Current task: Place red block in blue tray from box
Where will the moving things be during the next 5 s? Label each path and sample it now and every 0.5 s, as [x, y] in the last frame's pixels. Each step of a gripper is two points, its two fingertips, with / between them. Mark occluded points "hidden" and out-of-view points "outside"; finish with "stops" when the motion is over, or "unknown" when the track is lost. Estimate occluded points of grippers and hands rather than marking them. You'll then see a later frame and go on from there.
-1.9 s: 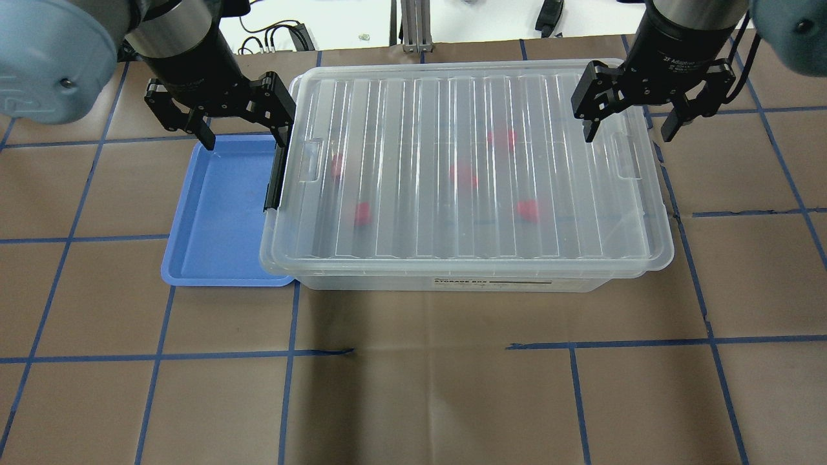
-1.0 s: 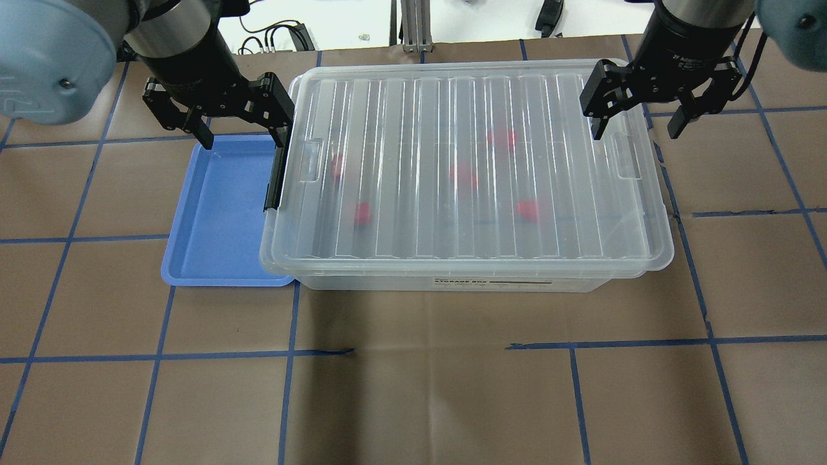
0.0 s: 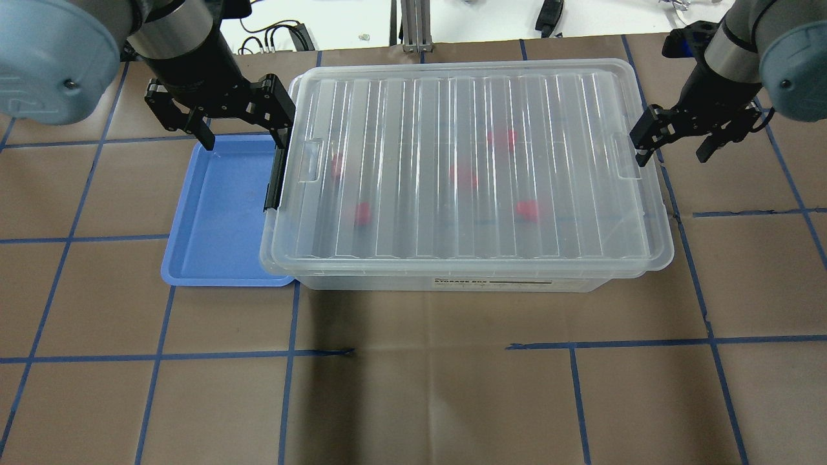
clear plastic box lid: [465, 163] [465, 163] [470, 163] [493, 164] [517, 164] [544, 164] [571, 164] [590, 165] stops
red block: [358, 214] [358, 214] [358, 214] [358, 214] [358, 214] [358, 214] [358, 214] [358, 214] [358, 214] [358, 213] [347, 201]
robot's left gripper: [215, 145]/[280, 143] [219, 146]/[283, 145] [227, 144]/[289, 148] [236, 132]/[280, 163] [248, 136]/[255, 184] [259, 140]/[252, 188] [312, 132]/[308, 177] [344, 153]/[340, 193] [350, 178]/[346, 216] [356, 189]/[353, 224] [356, 199]/[354, 214]
robot's right gripper: [642, 162]/[698, 158] [642, 177]/[697, 175] [647, 186]/[700, 182] [672, 187]/[725, 180] [697, 186]/[752, 176] [726, 190]/[783, 180] [761, 194]/[819, 182] [777, 187]/outside [785, 183]/outside [783, 178]/outside [703, 161]/[772, 161]

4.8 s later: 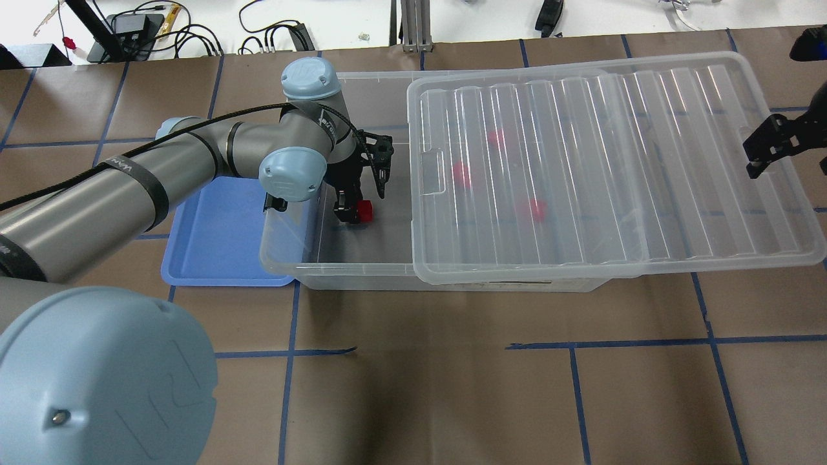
clear plastic box lid: [596, 165] [596, 165] [596, 165] [596, 165] [596, 165] [596, 165] [596, 165] [596, 165] [593, 165] [584, 162] [570, 158]
red block: [358, 212] [333, 188] [309, 164] [282, 176] [255, 190] [233, 203] [235, 212] stops
robot's left gripper: [357, 198]/[354, 221] [353, 188]/[351, 202] [311, 160]/[310, 177] [232, 158]/[229, 176] [230, 172]/[225, 188] [233, 197]/[229, 212] [236, 206]/[231, 221] [230, 179]/[219, 216] [219, 130]/[212, 175] [236, 133]/[243, 182] [210, 125]/[257, 154]
robot's right gripper: [751, 173]/[819, 169] [636, 141]/[705, 147] [575, 134]/[642, 146] [585, 134]/[653, 144] [689, 134]/[760, 132] [799, 167]/outside [810, 184]/outside outside [820, 220]/outside [799, 223]/outside [779, 228]/outside

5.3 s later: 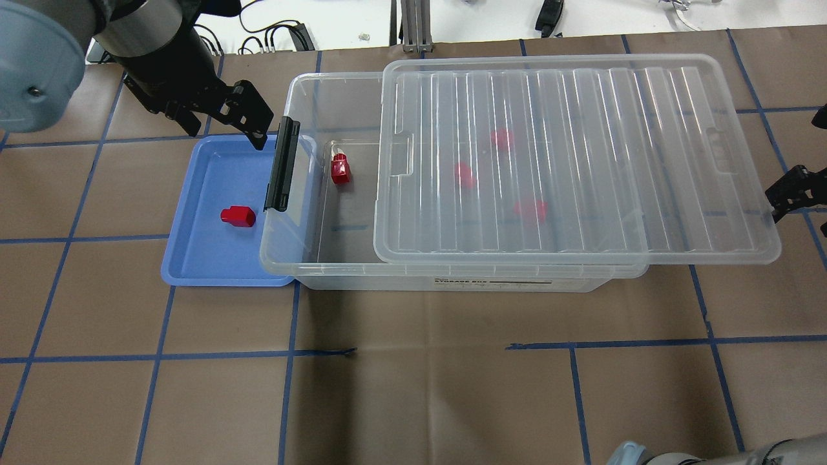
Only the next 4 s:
clear plastic box lid: [562, 156] [544, 154] [526, 151] [507, 151] [495, 151] [489, 151] stops
robot's left gripper: [200, 131]/[261, 143] [194, 145]/[260, 141] [189, 142]/[257, 137] [180, 143]/[248, 137] stops
robot's right gripper: [767, 224]/[823, 233] [750, 216]/[806, 225] [728, 213]/[784, 219] [701, 210]/[756, 211] [689, 208]/[743, 207] [684, 201]/[738, 197] [719, 153]/[783, 146] [632, 116]/[703, 115] [584, 119]/[655, 122]

